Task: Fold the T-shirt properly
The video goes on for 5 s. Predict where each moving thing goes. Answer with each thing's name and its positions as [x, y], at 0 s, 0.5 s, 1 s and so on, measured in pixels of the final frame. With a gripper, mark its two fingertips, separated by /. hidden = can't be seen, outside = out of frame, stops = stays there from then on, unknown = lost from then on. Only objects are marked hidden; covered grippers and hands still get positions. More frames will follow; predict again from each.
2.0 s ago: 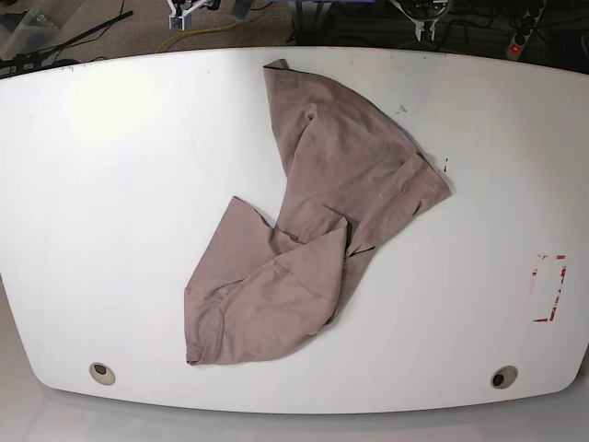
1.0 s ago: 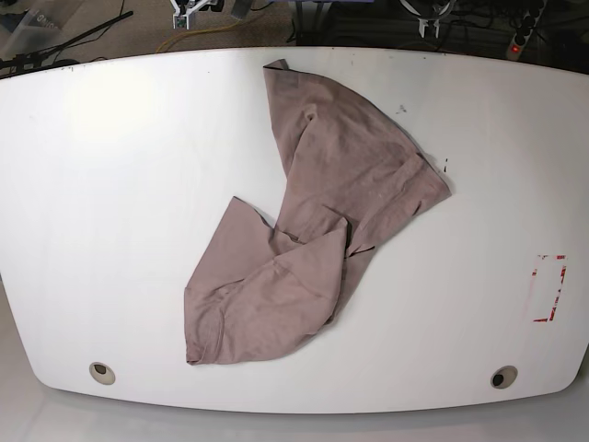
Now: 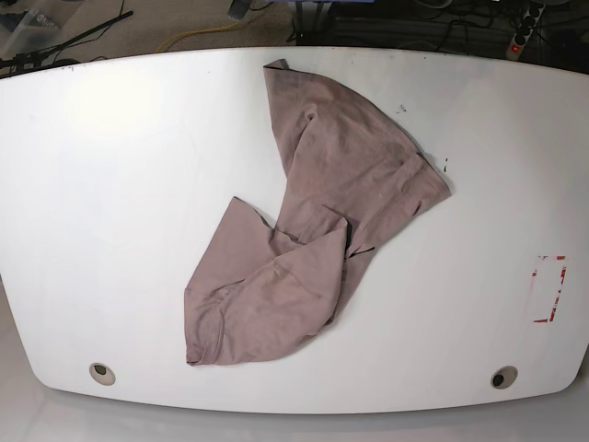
robot's left gripper: outside [508, 27]/[467, 20] [513, 107]/[457, 101] [497, 161]/[442, 151] [462, 195]/[409, 177] [447, 183]/[402, 167] [435, 181]/[419, 176] [430, 184]/[423, 181] [436, 175]/[435, 175] [447, 179]/[445, 178] [446, 184]/[445, 184]
robot's right gripper: outside [181, 16]/[167, 18] [175, 77]/[161, 78] [189, 99]/[156, 102] [190, 117]/[158, 120] [190, 129]/[158, 132] [173, 143]/[142, 144] [178, 197]/[147, 202] [194, 251]/[169, 253] [195, 289]/[174, 282] [219, 286]/[197, 281]

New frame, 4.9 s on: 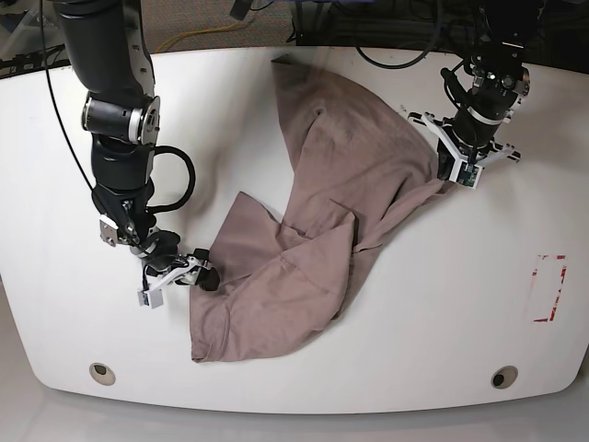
mauve T-shirt: [314, 216] [317, 215] [324, 212] [336, 252] [347, 356] [292, 339] [323, 261] [332, 233] [333, 226] stops
robot's left gripper: [446, 184]/[445, 184] [466, 191]/[465, 191] [483, 218]/[481, 218] [506, 296]/[505, 295] [559, 390]/[558, 390] [559, 364]/[558, 364] [530, 245]/[528, 245] [517, 180]/[516, 179] [515, 164]/[514, 164] stops
robot's right gripper: [214, 286]/[193, 280] [217, 287]/[212, 285] [194, 308]/[193, 308] [144, 369]/[143, 369] outside [88, 394]/[87, 394] [123, 277]/[122, 278] [143, 200]/[142, 200] [142, 176]/[124, 177] [165, 207]/[137, 205] [199, 204]/[175, 202]

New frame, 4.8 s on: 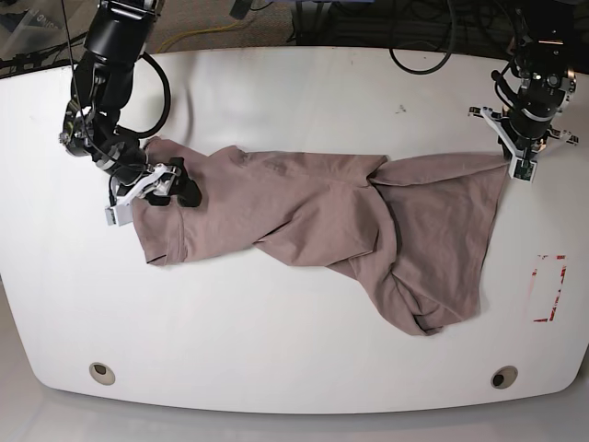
mauve T-shirt: [334, 225] [334, 225] [334, 225] [334, 225] [325, 231] [271, 271] [280, 347] [271, 333] [292, 268] [317, 219] [328, 207]
robot's left gripper: [513, 167]/[512, 167] [513, 167]/[512, 167] [513, 167]/[512, 167] [513, 168]/[512, 168] [519, 211]/[518, 211] [514, 291]/[513, 291] [561, 367]/[559, 367] [576, 344]/[574, 344] [534, 216]/[533, 216] [519, 135]/[518, 135] [515, 112]/[512, 111]
robot's right gripper: [191, 205]/[166, 203] [210, 199]/[186, 196] [211, 217]/[192, 212] [203, 219]/[203, 219] [159, 241]/[159, 241] [108, 339]/[107, 339] [81, 440]/[80, 440] [69, 424]/[69, 424] [79, 287]/[78, 287] [102, 213]/[102, 213] [117, 195]/[117, 194]

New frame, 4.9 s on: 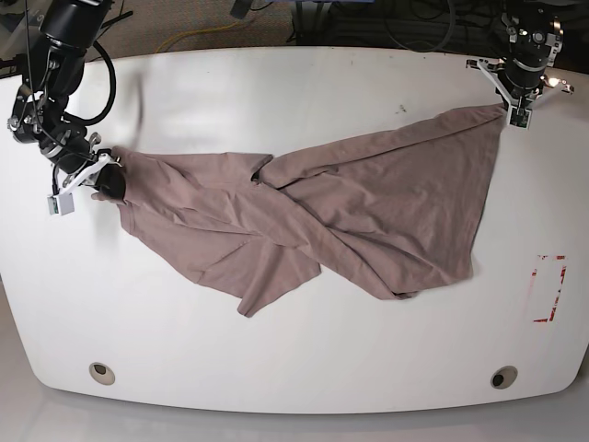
mauve T-shirt: [328, 207] [328, 207] [328, 207] [328, 207] [328, 207] [330, 208] [336, 215] [342, 249] [327, 361] [309, 316] [292, 271]
robot's left gripper: [514, 112]/[513, 111] [529, 141]/[480, 122] [546, 221]/[498, 214] [514, 258]/[472, 258] [477, 262]/[438, 261] [449, 260]/[444, 260] [473, 258]/[472, 258] [502, 307]/[501, 307] [554, 399]/[552, 398] outside [525, 307]/[523, 307]
robot's right gripper: [116, 196]/[115, 196] [117, 194]/[116, 194] [123, 193]/[123, 193] [120, 193]/[120, 193] [121, 193]/[120, 193] [124, 197]/[124, 197] [119, 219]/[119, 219] [108, 290]/[108, 290] [53, 415]/[53, 415] outside [74, 294]/[74, 294]

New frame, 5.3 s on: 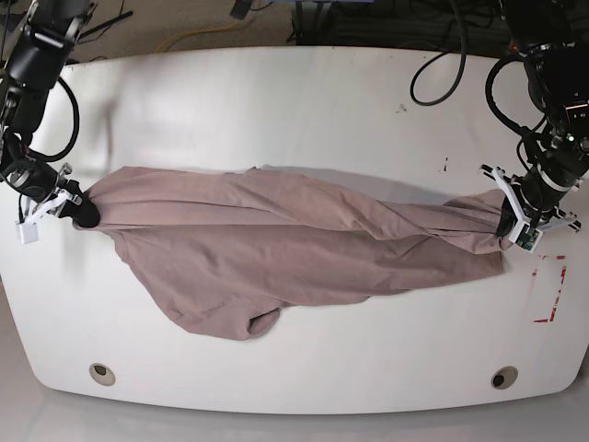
mauve T-shirt: [285, 245] [281, 209] [294, 199] [301, 190] [308, 181] [311, 182] [316, 186] [318, 188] [319, 188] [317, 184] [314, 179]
robot's left gripper: [504, 241]/[503, 240] [506, 186]/[504, 185] [506, 174]/[505, 173] [507, 148]/[506, 147] [522, 141]/[521, 140] [523, 141]/[521, 140] [523, 141]/[522, 140] [523, 141]/[521, 140] [523, 141]/[521, 140] [523, 145]/[522, 144] [525, 155]/[524, 154]
robot's right gripper: [91, 224]/[91, 224] [94, 168]/[94, 168] [112, 158]/[112, 158] [114, 143]/[114, 143] [123, 150]/[122, 150] [130, 167]/[128, 166] [121, 192]/[102, 182] [154, 131]/[134, 123] [189, 124]/[175, 120] [184, 119]/[184, 119] [165, 96]/[165, 96]

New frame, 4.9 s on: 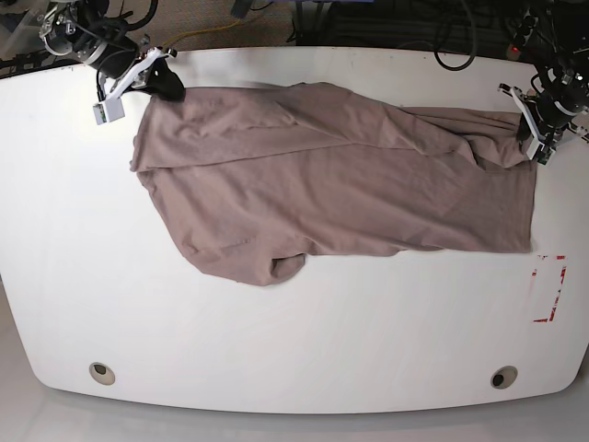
mauve T-shirt: [313, 177] [319, 187] [313, 195] [301, 230] [290, 265] [300, 333] [304, 369] [286, 290] [290, 237] [294, 185] [302, 177]
robot's left gripper: [524, 147]/[522, 146] [523, 202]/[521, 201] [521, 214]/[519, 213] [527, 228]/[525, 227] [512, 321]/[510, 321] [571, 427]/[569, 427] [550, 407]/[548, 407] [490, 273]/[488, 272] [475, 173]/[474, 172] [490, 136]/[489, 134] [502, 153]/[501, 151]
robot's right gripper: [176, 99]/[175, 99] [141, 159]/[140, 159] [139, 204]/[138, 204] [132, 224]/[132, 224] [84, 322]/[84, 322] [47, 435]/[46, 435] [44, 438]/[43, 438] [61, 295]/[61, 295] [80, 177]/[80, 177] [96, 125]/[96, 125] [116, 157]/[108, 157]

